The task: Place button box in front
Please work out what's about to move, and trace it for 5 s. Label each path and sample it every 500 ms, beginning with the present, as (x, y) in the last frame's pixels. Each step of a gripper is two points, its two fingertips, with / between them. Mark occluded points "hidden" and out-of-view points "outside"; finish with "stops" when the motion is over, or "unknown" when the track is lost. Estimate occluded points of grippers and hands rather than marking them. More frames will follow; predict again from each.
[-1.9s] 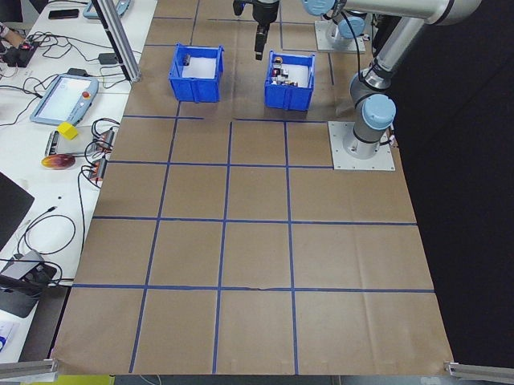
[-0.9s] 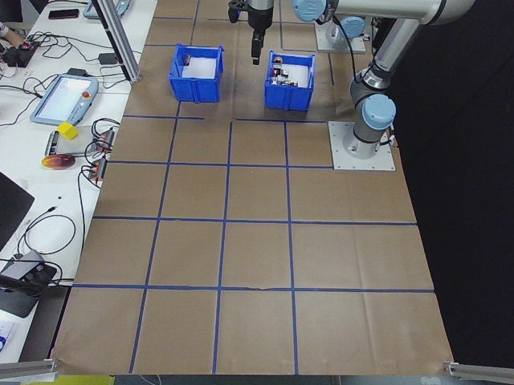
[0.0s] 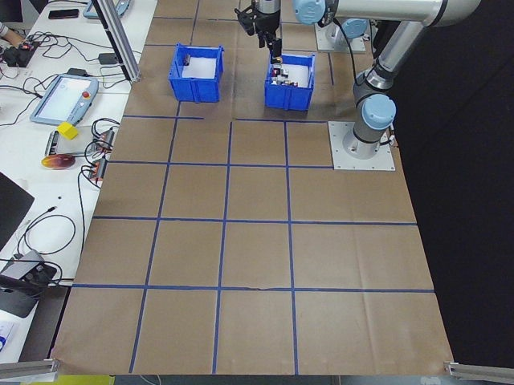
blue bin with many buttons: (290, 81) (290, 81) (290, 81) (290, 81) (290, 81) (290, 81) (290, 81) (287, 76) (285, 72) (277, 68) (256, 66)
nearly empty blue bin: (197, 73) (197, 73) (197, 73) (197, 73) (197, 73) (196, 73) (196, 72) (189, 55) (183, 37) (184, 19) (200, 5)
right gripper: (277, 59)/(263, 47) (293, 59)/(269, 52) (307, 62)/(282, 57) (320, 65)/(295, 63) (326, 72)/(302, 69) (320, 75)/(306, 73) (314, 78)/(309, 77) (312, 72)/(307, 71) (309, 67)/(304, 66) (301, 63)/(297, 62) (281, 61)/(276, 60)
left gripper: outside (212, 13)/(229, 20) (211, 27)/(230, 32) (210, 43)/(232, 45) (209, 66)/(231, 66) (212, 67)/(225, 68) (215, 67)/(220, 68) (208, 48)/(213, 48) (201, 28)/(206, 29) (197, 15)/(202, 16) outside

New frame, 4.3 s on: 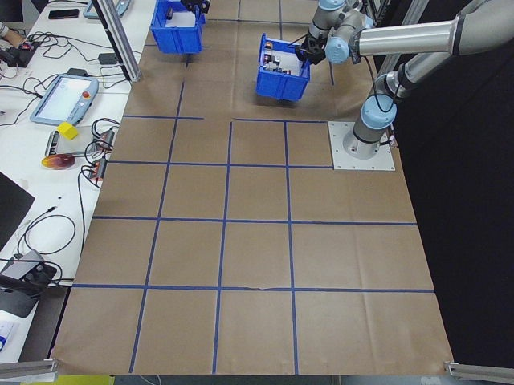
blue bin with many buttons: (283, 69) (263, 67) (240, 64) (217, 62) (205, 63) (207, 66) (208, 70) stops
nearly empty blue bin: (178, 25) (196, 6) (208, 4) (219, 2) (225, 2) hidden hidden hidden hidden (269, 30) (275, 38)
right gripper: (308, 63)/(303, 63) (288, 62)/(283, 61) (265, 59)/(260, 59) (241, 57)/(236, 56) (230, 54)/(222, 53) (233, 52)/(218, 50) (235, 49)/(213, 47) (236, 47)/(221, 43) (237, 45)/(232, 38) (240, 46)/(242, 37) (250, 50)/(252, 41)
left gripper: (197, 15)/(202, 16) outside outside outside outside outside outside outside outside (285, 17)/(290, 17) (291, 27)/(296, 27)

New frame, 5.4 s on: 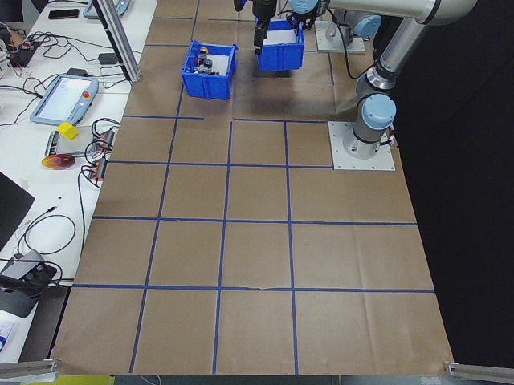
nearly empty blue bin: (280, 45) (282, 49) (283, 56) (285, 63) stops
left gripper: (296, 34)/(301, 34) (299, 39)/(303, 39) (296, 44)/(306, 44) (293, 50)/(308, 50) (287, 42)/(307, 42) outside outside outside outside outside outside

